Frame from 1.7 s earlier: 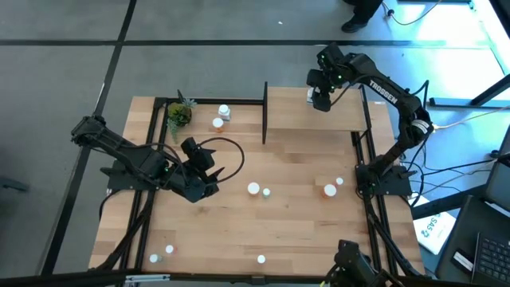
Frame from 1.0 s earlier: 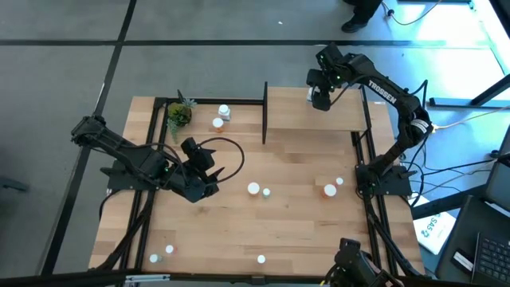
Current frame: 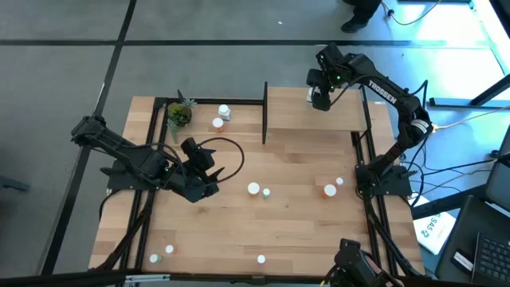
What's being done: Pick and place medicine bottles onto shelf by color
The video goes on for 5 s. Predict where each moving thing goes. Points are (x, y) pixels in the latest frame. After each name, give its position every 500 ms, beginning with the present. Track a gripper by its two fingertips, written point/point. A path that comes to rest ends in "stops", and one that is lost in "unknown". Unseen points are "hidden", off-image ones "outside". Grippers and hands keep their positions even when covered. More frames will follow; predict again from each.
robot's left gripper: (216, 152)/(224, 167) (216, 152)/(224, 167) (216, 152)/(224, 167) (216, 152)/(224, 167) (216, 152)/(224, 167) (216, 152)/(224, 167) (216, 152)/(224, 167) (216, 152)/(224, 167) (215, 157)/(223, 173) (215, 162)/(221, 178) (215, 162)/(221, 178)
robot's right gripper: (312, 98)/(314, 87) (315, 95)/(318, 83) (319, 94)/(321, 82) (317, 108)/(317, 107) (314, 106)/(314, 105) (316, 102)/(316, 101) (316, 98)/(316, 98) (318, 99)/(318, 99) (320, 144)/(320, 143) (321, 176)/(321, 175) (321, 183)/(321, 180)

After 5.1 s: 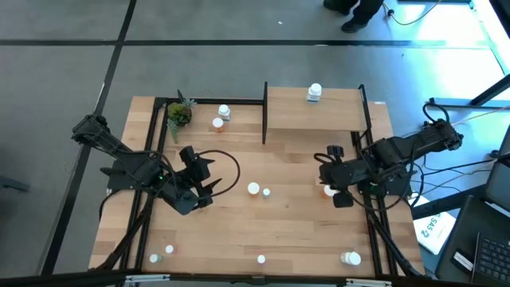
robot's right gripper: (320, 184)/(320, 179) (320, 188)/(318, 176) (323, 189)/(320, 179) (337, 184)/(335, 175) (345, 185)/(342, 176) (344, 189)/(341, 181) (343, 188)/(340, 180) (343, 188)/(340, 180) (341, 189)/(338, 181) stops

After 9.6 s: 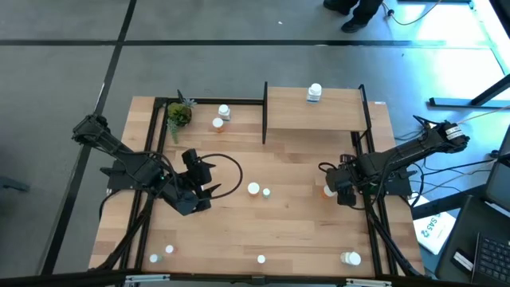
robot's left gripper: (216, 167)/(221, 184) (216, 167)/(221, 184) (216, 167)/(221, 184) (216, 167)/(221, 184) (216, 167)/(221, 184) (216, 163)/(221, 180) (217, 159)/(224, 174) (218, 153)/(225, 168) stops
robot's right gripper: (339, 188)/(340, 178) (338, 187)/(339, 180) (338, 187)/(338, 181) (338, 185)/(339, 179) (334, 168)/(337, 162) (336, 139)/(340, 134) (330, 109)/(335, 105) (338, 100)/(343, 97) (335, 94)/(340, 90) (345, 93)/(351, 90) (346, 93)/(352, 91)

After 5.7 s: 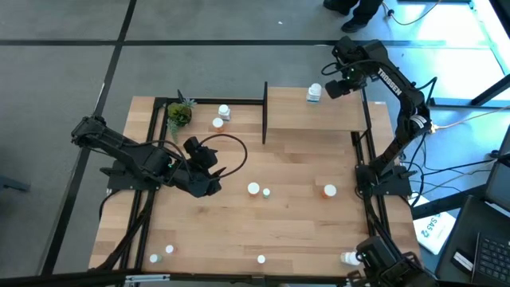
robot's right gripper: (346, 93)/(352, 91) (343, 93)/(349, 91) (341, 93)/(347, 92) (343, 93)/(349, 93) (342, 99)/(348, 98) (340, 96)/(346, 95) (340, 96)/(347, 95) (337, 96)/(346, 95) (338, 89)/(347, 88) (325, 81)/(333, 78) (297, 87)/(300, 83)

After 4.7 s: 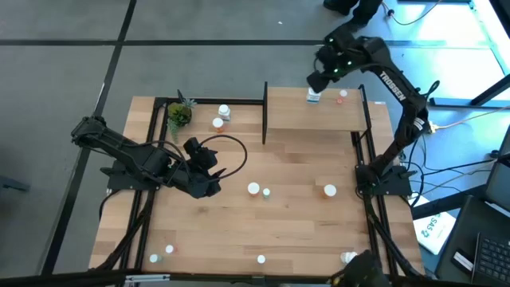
robot's left gripper: (218, 153)/(225, 168) (218, 153)/(225, 168) (218, 153)/(225, 168) (218, 153)/(225, 168) (218, 153)/(225, 168) (218, 153)/(225, 168) (218, 153)/(225, 168) (218, 153)/(225, 168) (217, 153)/(225, 168) (214, 160)/(221, 175) (211, 172)/(217, 189)
robot's right gripper: (311, 85)/(317, 80) (296, 92)/(297, 90) (298, 92)/(298, 92) (304, 93)/(304, 93) (308, 93)/(308, 93) (303, 88)/(303, 88) (307, 89)/(307, 89) (310, 91)/(310, 91) (307, 85)/(307, 85) (312, 92)/(312, 92) (318, 145)/(318, 145)

